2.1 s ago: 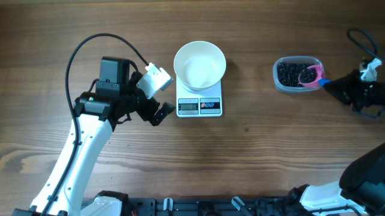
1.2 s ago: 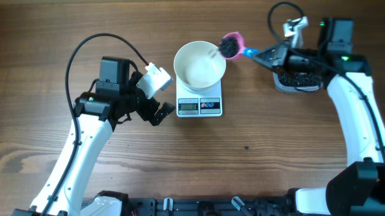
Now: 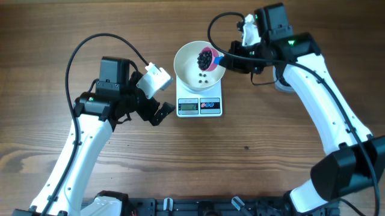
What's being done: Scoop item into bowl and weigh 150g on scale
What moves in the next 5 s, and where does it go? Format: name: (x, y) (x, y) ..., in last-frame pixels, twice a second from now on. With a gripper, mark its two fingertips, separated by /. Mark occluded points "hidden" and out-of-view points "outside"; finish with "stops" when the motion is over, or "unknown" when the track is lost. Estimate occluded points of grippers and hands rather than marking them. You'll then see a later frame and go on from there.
pink scoop with blue handle: (211, 59) (212, 57) (203, 49) (226, 51) (256, 55) (286, 62) (309, 73) (312, 72) (302, 75) (302, 75) (307, 70)
robot's right gripper: (222, 62)/(223, 63) (220, 61)/(221, 61) (211, 56)/(212, 55) (210, 52)/(210, 51) (213, 49)/(214, 49) (302, 66)/(303, 66) (314, 71)/(315, 71) (320, 69)/(322, 69) (298, 72)/(299, 72) (302, 72)/(303, 73) (328, 73)/(328, 74)

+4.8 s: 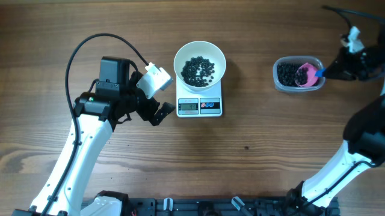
pink scoop with blue handle: (310, 74) (303, 62) (265, 62) (228, 61) (205, 61) hidden (217, 52) (254, 61) (292, 71) (303, 75) (297, 75)
robot's right gripper: (324, 75)/(325, 75) (320, 65)/(321, 65) (255, 65)/(255, 65) (247, 51)/(247, 51) (214, 58)/(215, 57) (212, 53)/(213, 52) (237, 40)/(238, 39) (323, 56)/(325, 57) (317, 72)/(319, 72) (295, 81)/(296, 81) (301, 81)/(302, 82)

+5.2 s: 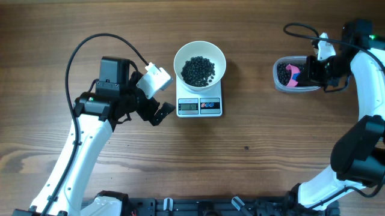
pink scoop with blue handle: (294, 76) (294, 76) (294, 72) (296, 68) (276, 62) (243, 56) (209, 50) (203, 49) (234, 44) (281, 45) (291, 62)
robot's right gripper: (298, 79)/(299, 80) (296, 79)/(297, 80) (305, 79)/(306, 79) (318, 79)/(318, 80) (281, 61)/(281, 61) (234, 52)/(235, 52) (218, 55)/(219, 55) (212, 58)/(213, 57) (236, 45)/(237, 44) (301, 57)/(302, 57) (313, 74)/(315, 74)

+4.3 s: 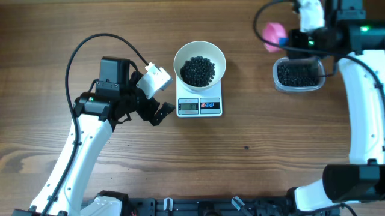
pink scoop with blue handle: (277, 38) (287, 55) (298, 72) (300, 78) (298, 77) (296, 76) (302, 76) (288, 71) (250, 59) (221, 53) (209, 54)
robot's right gripper: (288, 47)/(289, 47) (307, 71)/(309, 71) (311, 77)/(312, 77) (294, 81)/(295, 81) (301, 81)/(302, 82) (297, 80)/(298, 80) (320, 82)/(320, 82) (313, 74)/(313, 74) (272, 58)/(272, 58) (228, 59)/(229, 59) (218, 59)/(219, 59)

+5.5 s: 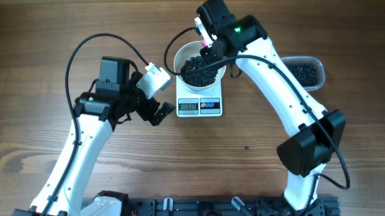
pink scoop with blue handle: (207, 48) (204, 49) (300, 37) (308, 66) (295, 76) (291, 76) (303, 77) (300, 73) (280, 59) (236, 46) (212, 45)
robot's right gripper: (217, 56)/(218, 55) (213, 58)/(214, 58) (310, 46)/(311, 46) (313, 74)/(314, 74) (298, 80)/(299, 80) (294, 83)/(295, 83) (318, 85)/(319, 86) (322, 84)/(322, 85) (305, 76)/(306, 76) (253, 49)/(254, 50) (216, 56)/(217, 56)

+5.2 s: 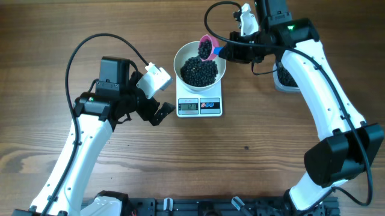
pink scoop with blue handle: (211, 49) (209, 50) (205, 48) (211, 43) (220, 37) (228, 32) (244, 21) (237, 23) (226, 30) (215, 40) (215, 41)
robot's right gripper: (221, 54)/(222, 54) (217, 58)/(218, 58) (213, 55)/(214, 55) (215, 54)/(216, 54) (214, 55)/(215, 54) (236, 42)/(237, 42) (273, 29)/(273, 29) (253, 33)/(253, 33) (234, 42)/(235, 42) (229, 47)/(230, 47) (221, 51)/(222, 51)

